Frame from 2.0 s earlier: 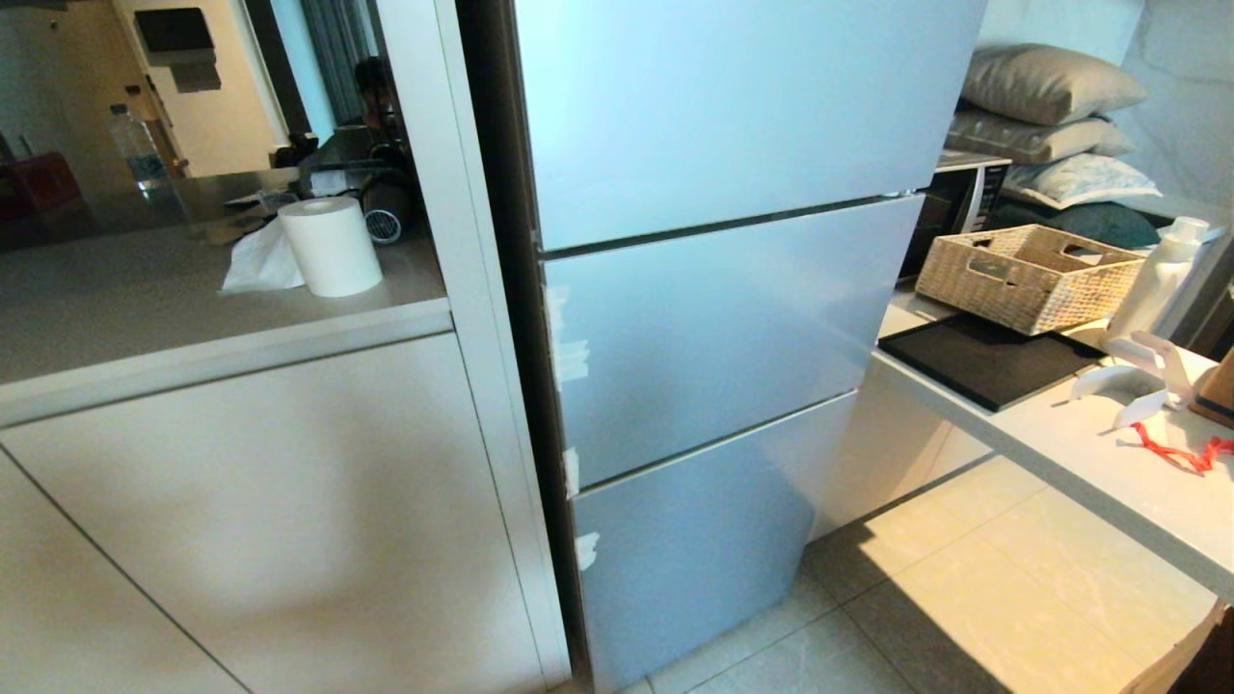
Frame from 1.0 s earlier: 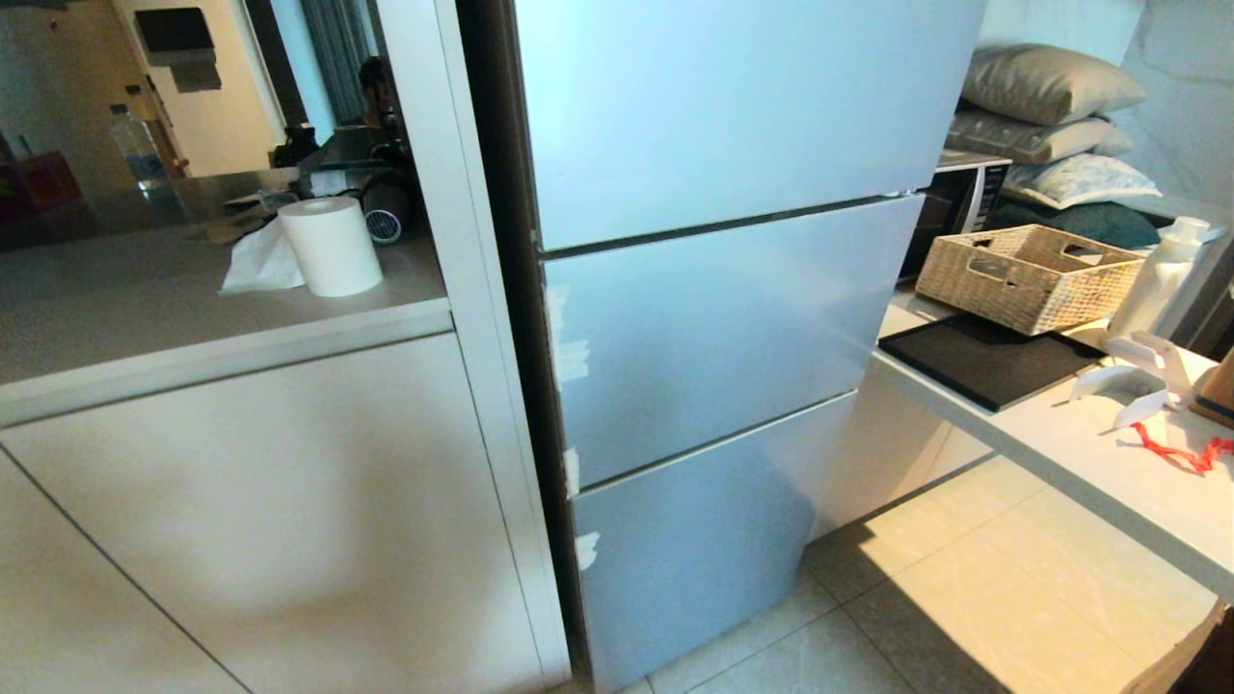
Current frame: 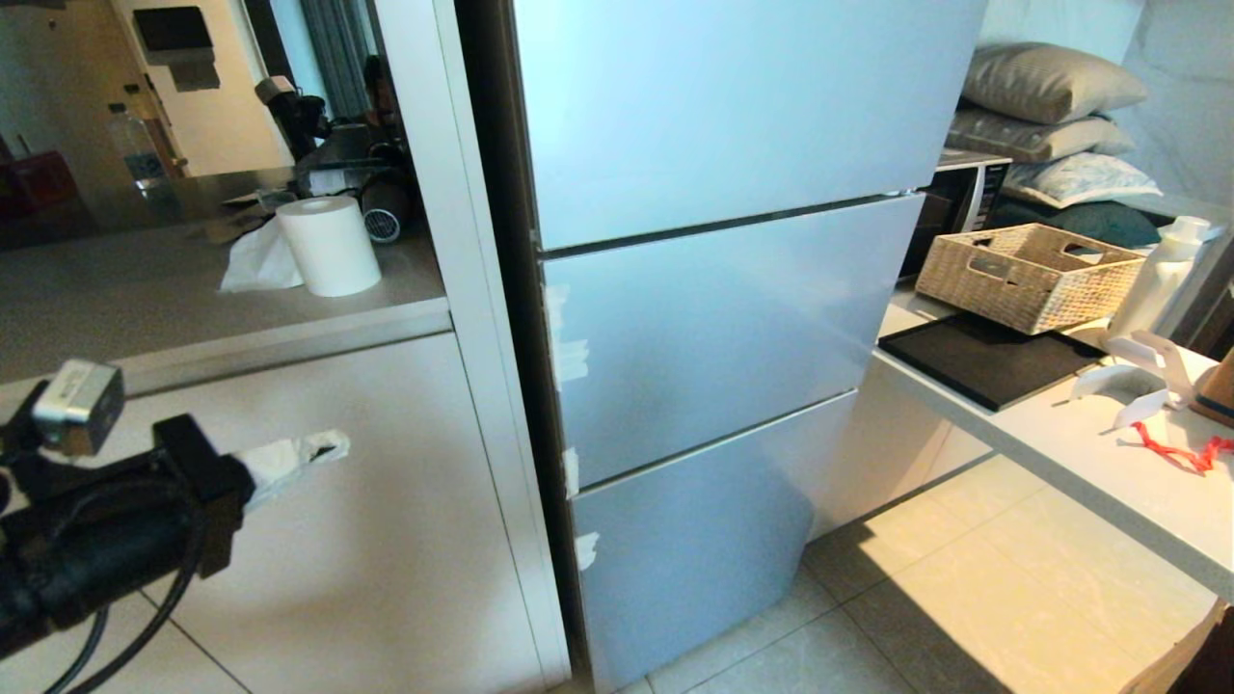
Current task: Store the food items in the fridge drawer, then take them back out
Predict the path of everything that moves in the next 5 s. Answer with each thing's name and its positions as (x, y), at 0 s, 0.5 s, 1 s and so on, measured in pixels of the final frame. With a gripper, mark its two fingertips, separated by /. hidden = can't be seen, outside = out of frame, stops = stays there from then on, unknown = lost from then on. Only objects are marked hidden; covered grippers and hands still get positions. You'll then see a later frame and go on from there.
silver middle fridge door: (723, 339) (723, 339) (723, 339) (723, 339) (723, 339) (723, 339) (733, 346) (763, 360) (914, 443) (1051, 425) (1062, 417)
robot's left gripper: (315, 418)/(316, 416) (418, 316)/(419, 314) (474, 283)/(476, 281) (505, 280)/(506, 278) (529, 274)/(531, 272) (545, 286)/(547, 284) (565, 293)/(566, 290) (618, 330)/(620, 328) (616, 358)/(618, 355) (399, 271)/(401, 268) outside

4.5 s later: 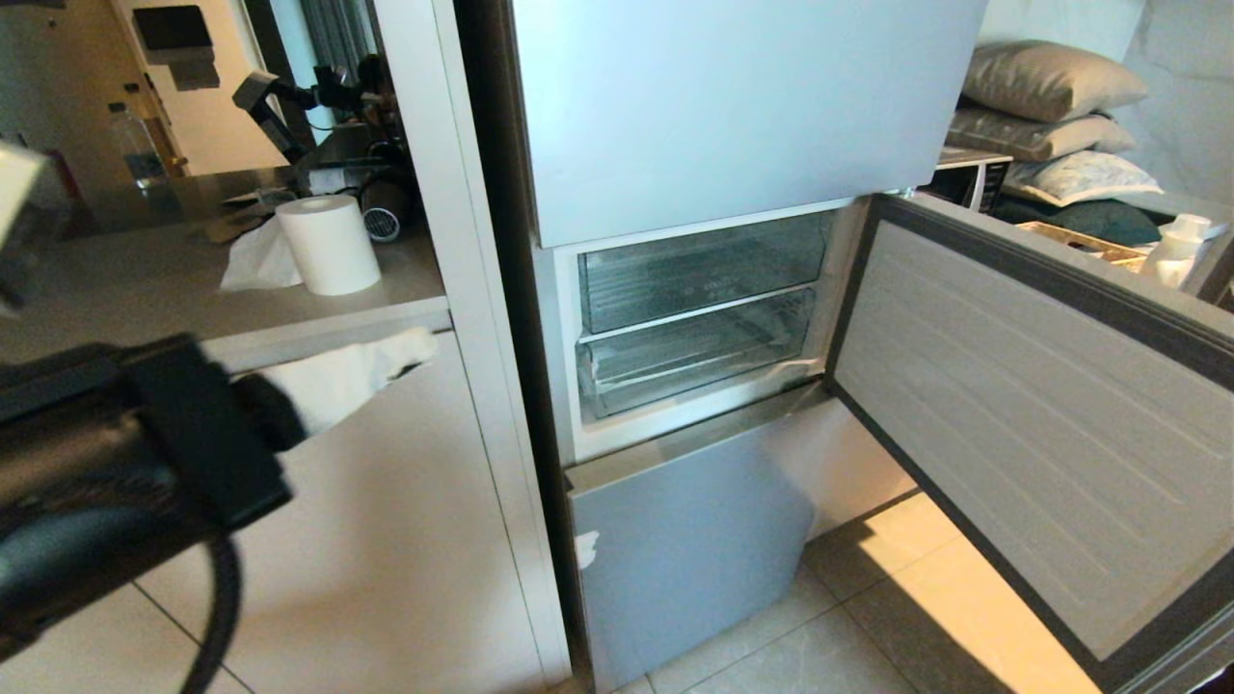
silver middle fridge door: (1060, 424) (1062, 416) (1064, 409) (1062, 412) (1061, 416) (1060, 418) (1061, 417) (1066, 406) (1068, 402) stops
robot's left gripper: (370, 274)/(372, 272) outside outside outside outside outside outside outside outside outside outside
robot's right gripper: outside outside outside outside outside outside (1202, 454)/(1205, 455) outside outside outside outside

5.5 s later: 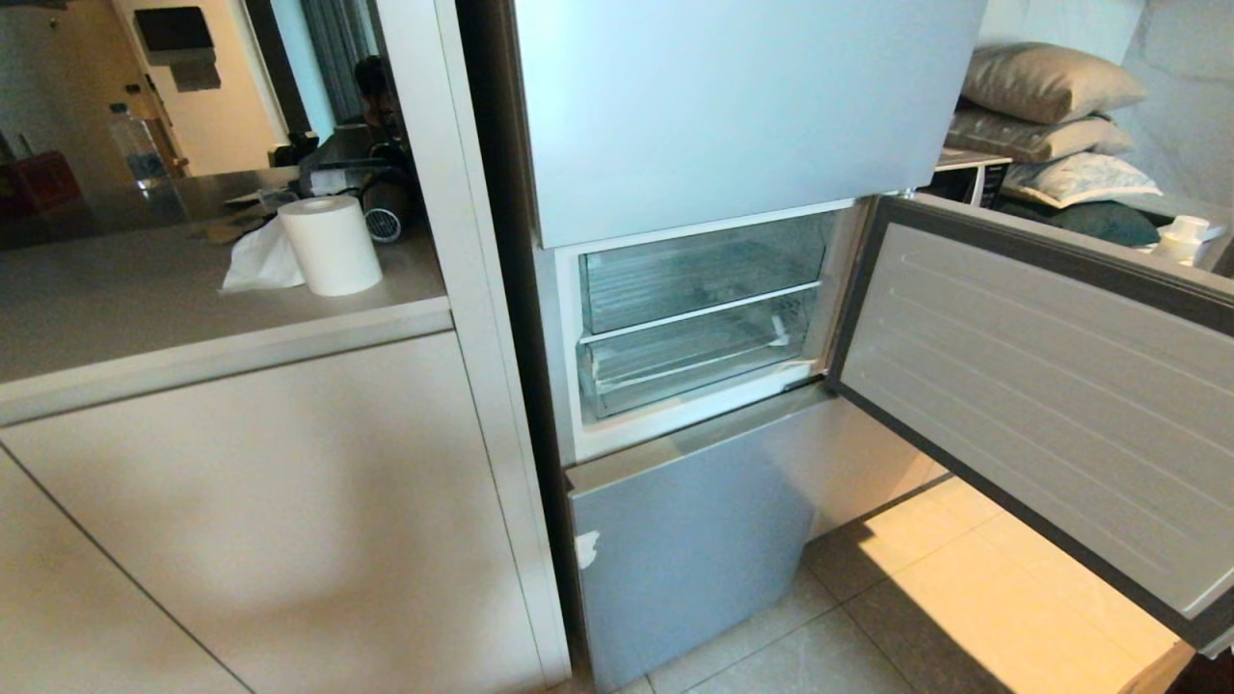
silver middle fridge door: (1070, 397) (1070, 397) (1070, 397) (1102, 404) (1139, 412) (1194, 437) (1216, 447) (1221, 426) (1224, 399) stops
clear plastic fridge drawer: (696, 351) (696, 351) (696, 351) (743, 356) (796, 363) (913, 383) (977, 390) (986, 370) (1005, 337) stops
robot's right gripper: outside outside outside outside outside outside outside outside outside outside (1143, 552)/(1160, 550)

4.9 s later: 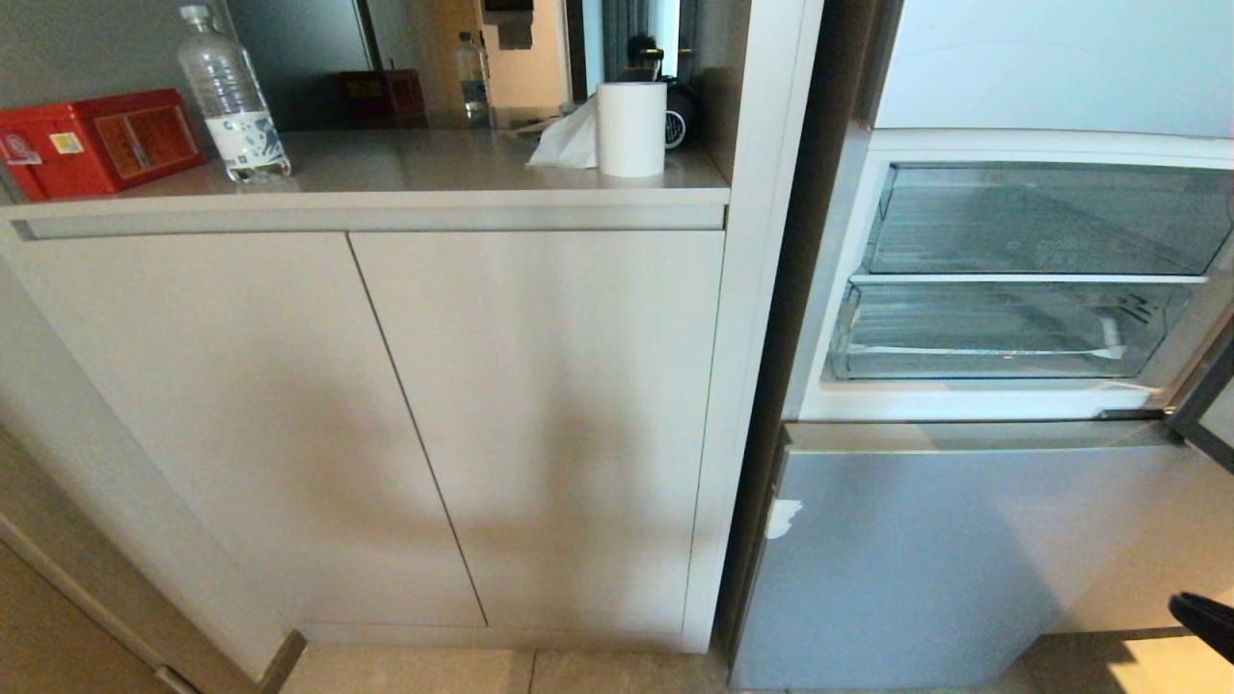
robot's right gripper: (1177, 584)/(1185, 583) (941, 396)/(996, 396) (863, 331)/(926, 331) (840, 325)/(905, 326) (838, 319)/(904, 321) (836, 320)/(906, 321) (831, 305)/(901, 308) (830, 307)/(876, 308) (837, 301)/(841, 301) (849, 320)/(850, 320) (868, 335)/(869, 335)

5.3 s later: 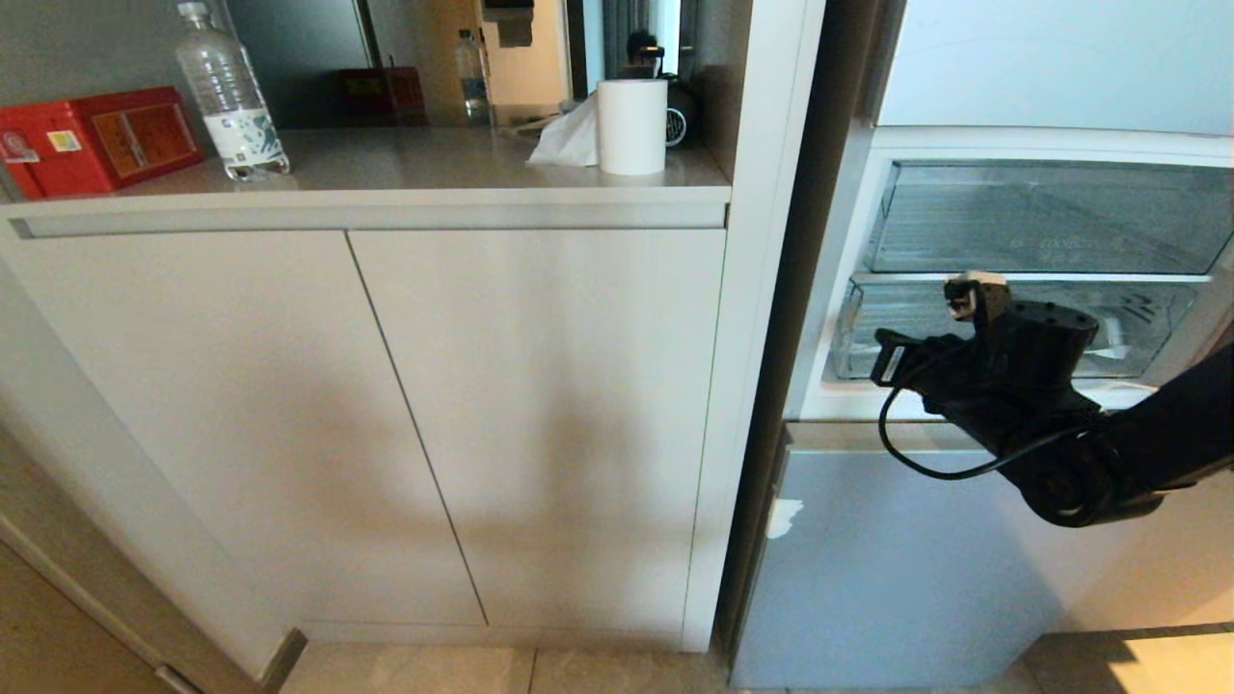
clear plastic fridge drawer: (1008, 332) (1008, 332) (1008, 332) (1008, 332) (1008, 332) (1008, 332) (1008, 332) (1013, 335) (1024, 346) (1034, 357) (1041, 364)
robot's right gripper: (870, 323)/(872, 323) (883, 327)/(885, 327) (876, 325)/(900, 326) (851, 316)/(906, 318) (837, 312)/(904, 312) (830, 306)/(898, 307) (838, 306)/(850, 306) (842, 311)/(845, 311) (862, 342)/(866, 342) (886, 378)/(926, 378) (932, 405)/(1012, 406)

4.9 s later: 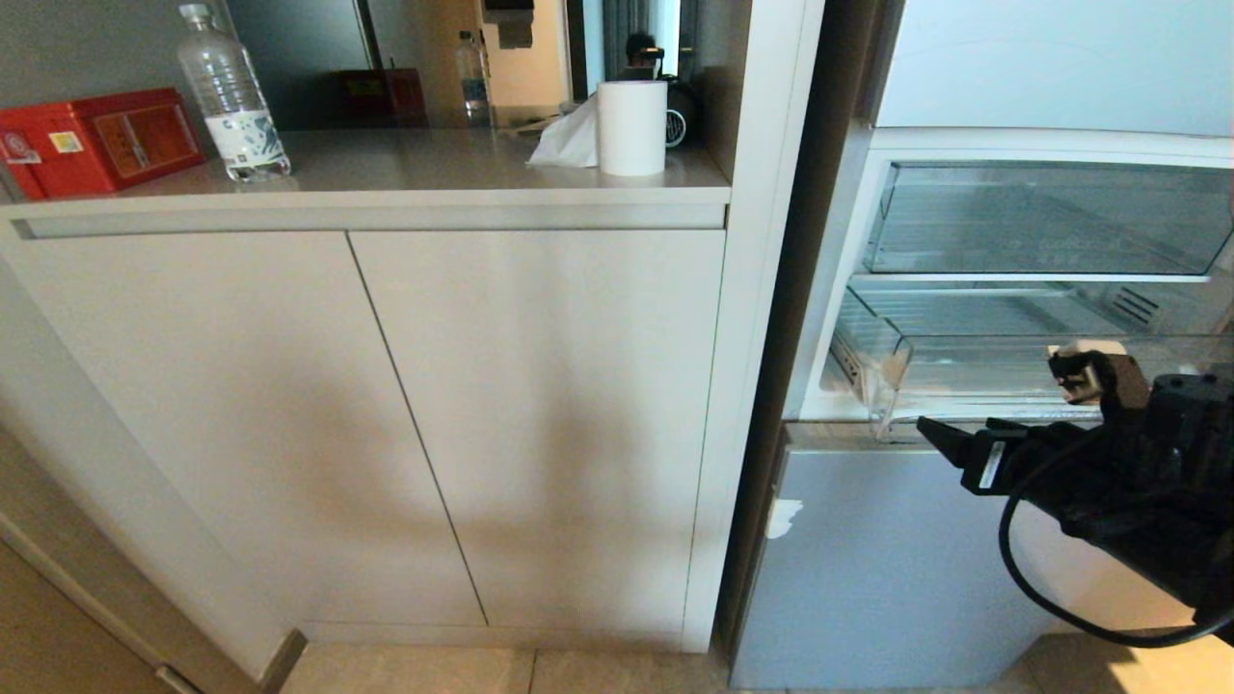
clear plastic fridge drawer: (1041, 364) (1041, 364) (1041, 364) (1056, 384) (1074, 406) stops
robot's right gripper: (915, 408)/(986, 409) (1004, 338)/(1060, 341) (995, 298)/(997, 298) (952, 320)/(954, 320) (1001, 348)/(1003, 348) (1031, 363)/(1034, 364) (1057, 370)/(1059, 370) (1098, 324)/(1100, 324) outside (1230, 665)/(1232, 664) outside

